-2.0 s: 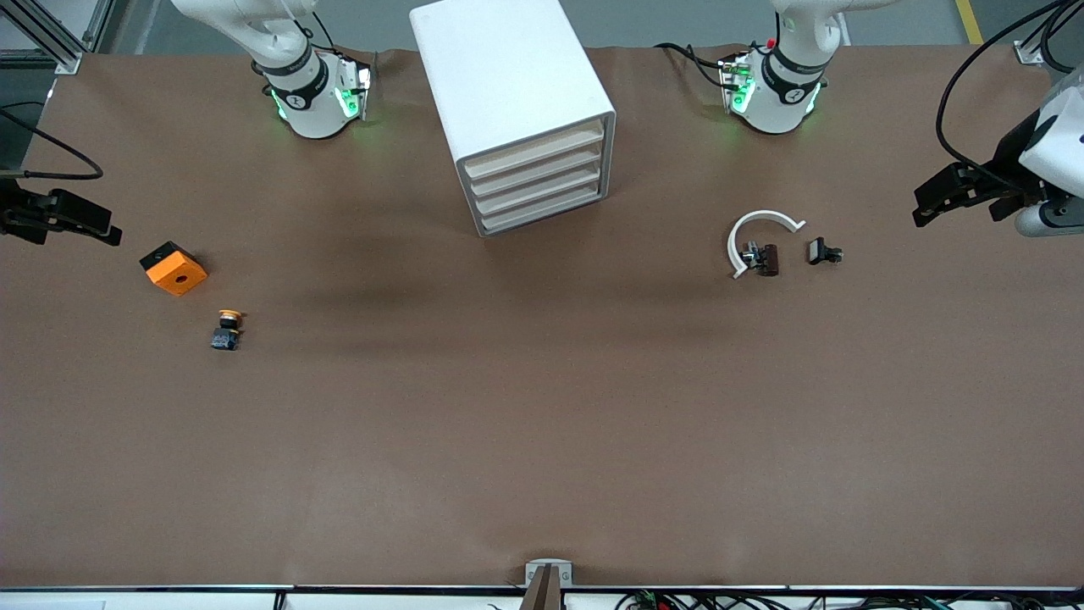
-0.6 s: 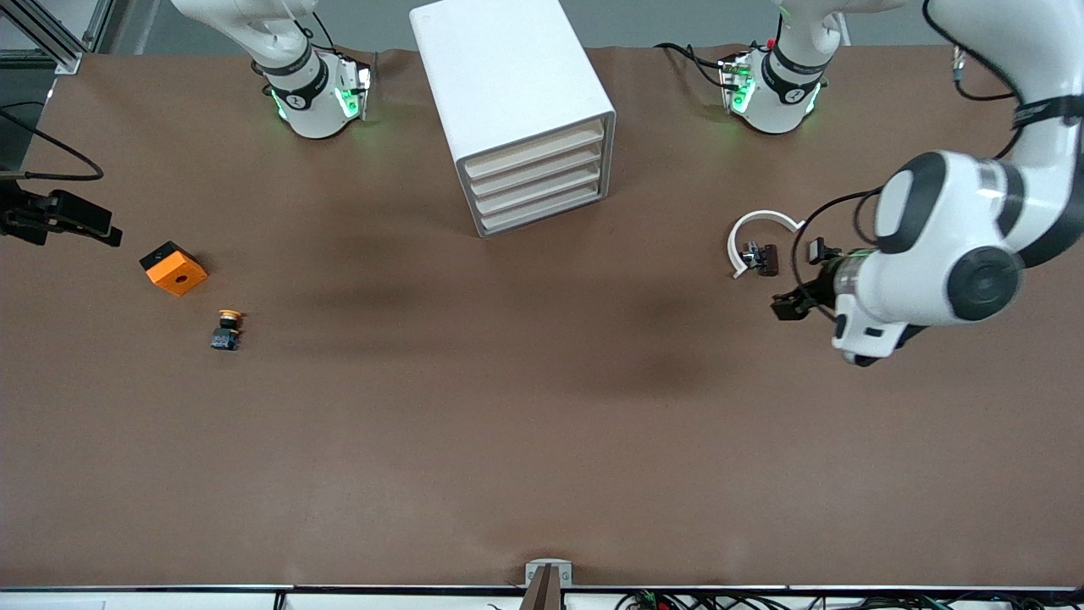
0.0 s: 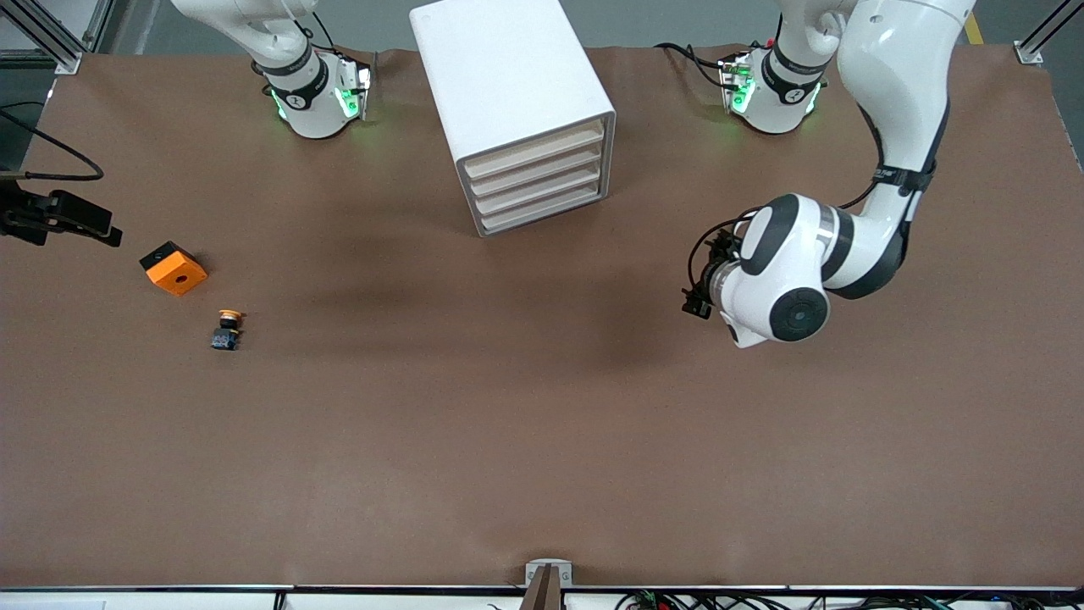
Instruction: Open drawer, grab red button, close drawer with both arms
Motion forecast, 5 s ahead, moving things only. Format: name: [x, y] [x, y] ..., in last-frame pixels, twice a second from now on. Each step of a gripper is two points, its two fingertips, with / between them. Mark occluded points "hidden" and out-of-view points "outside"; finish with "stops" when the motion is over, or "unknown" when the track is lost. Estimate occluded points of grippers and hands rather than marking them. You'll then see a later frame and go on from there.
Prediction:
white drawer: [517, 136] [517, 136] [517, 136] [517, 136] [517, 136] [517, 136] [517, 136] [521, 145] [534, 170] [544, 189] [549, 200]
robot's left gripper: [686, 288]/[706, 244] [635, 237]/[637, 195] [599, 221]/[601, 185] [580, 209]/[579, 175] [559, 182]/[557, 158] [553, 169]/[552, 155] [551, 160]/[550, 156] [558, 173]/[558, 170] [573, 198]/[572, 195] [583, 217]/[583, 214] [586, 224]/[586, 220]
robot's right gripper: [49, 238]/[117, 240] [50, 239]/[119, 240] [63, 240]/[132, 239] [75, 241]/[144, 239] [119, 255]/[187, 248] [160, 264]/[227, 255] [249, 244]/[315, 247] [345, 220]/[405, 237] [433, 213]/[481, 244] [487, 209]/[528, 243] [526, 195]/[565, 228]

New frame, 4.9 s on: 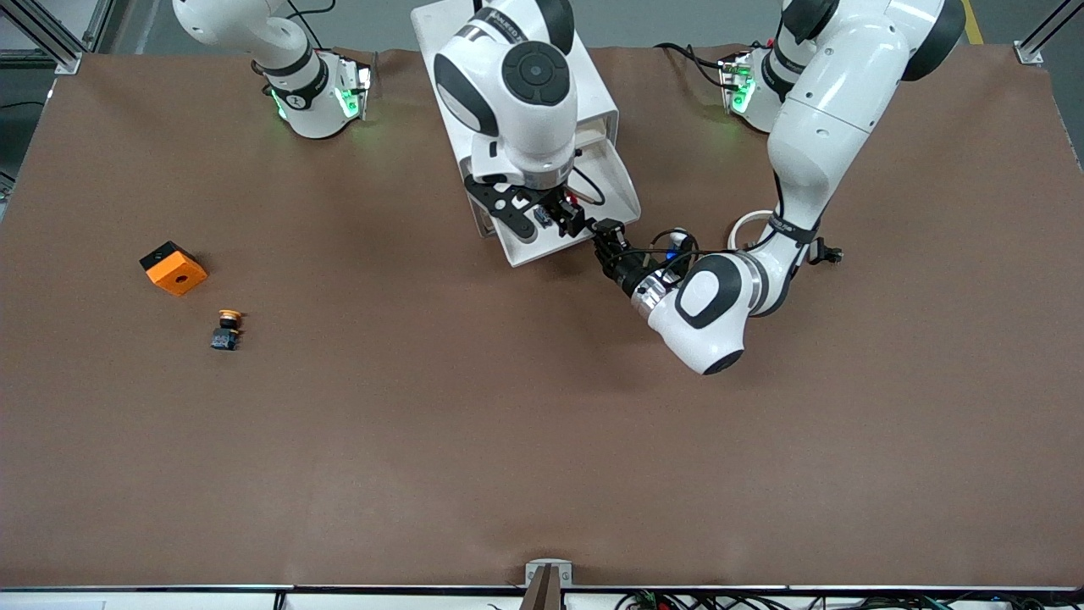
white drawer: [549, 200] [550, 203] [550, 207] [550, 207] [550, 207] [550, 207] [550, 207] [550, 207] [548, 201] [536, 175] [524, 150]
red button with black base: [557, 208] [558, 212] [559, 215] [559, 215] [559, 215] [562, 215] [528, 209] [441, 204] [332, 231] [309, 270] [286, 308]
robot's left gripper: [586, 223]/[586, 220] [604, 248]/[603, 231] [623, 284]/[621, 245] [680, 325]/[679, 280] [710, 347]/[726, 300] [695, 349]/[728, 311] [645, 327]/[681, 296] [599, 278]/[638, 257] [566, 254]/[609, 239] [542, 222]/[585, 212] [526, 200]/[568, 191]
robot's right gripper: [523, 197]/[562, 230] [531, 198]/[568, 230] [527, 208]/[562, 240] [522, 213]/[554, 244] [532, 216]/[556, 239] [540, 223]/[555, 237] [535, 219]/[550, 236] [426, 217]/[448, 229] [297, 255]/[322, 260] [228, 316]/[251, 317] [249, 339]/[270, 341]

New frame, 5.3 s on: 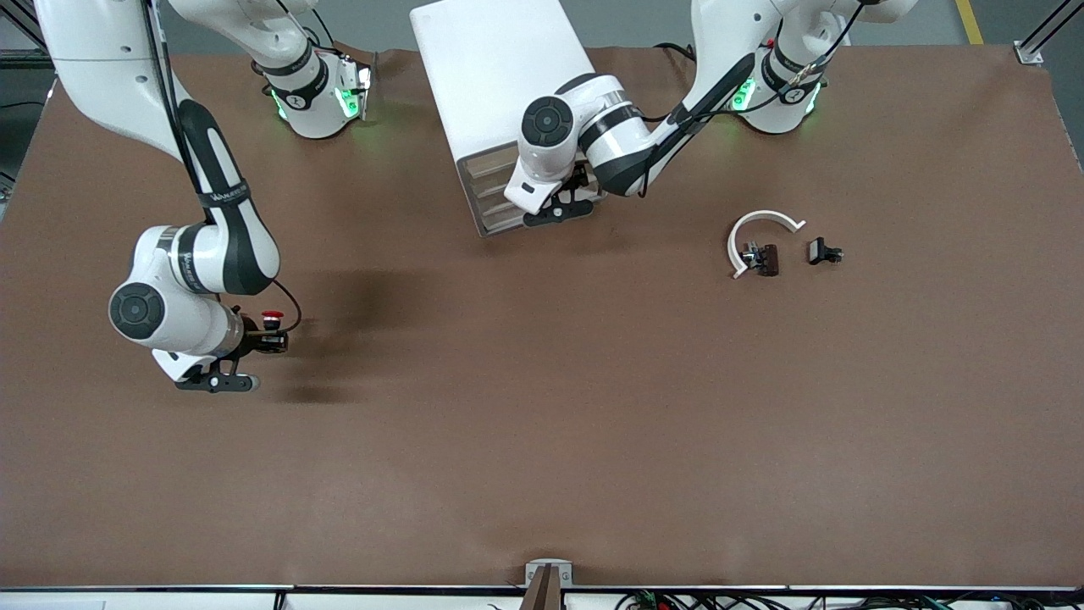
robot's left gripper: [526, 198]/[568, 189] [567, 246]/[609, 229] [669, 311]/[714, 288] [796, 345]/[846, 320] [877, 347]/[933, 324] [947, 280]/[1012, 262] [968, 216]/[1038, 201] [994, 197]/[1066, 182] [958, 197]/[1030, 187] [931, 196]/[1004, 190] [941, 197]/[1013, 189]
robot's right gripper: [260, 346]/[280, 346] [264, 349]/[283, 349] [265, 350]/[285, 350] [260, 350]/[289, 351] [245, 350]/[290, 351] [218, 337]/[267, 337] [172, 298]/[228, 297] [127, 278]/[189, 277] [50, 253]/[120, 255] [48, 244]/[118, 247] [49, 244]/[118, 246]

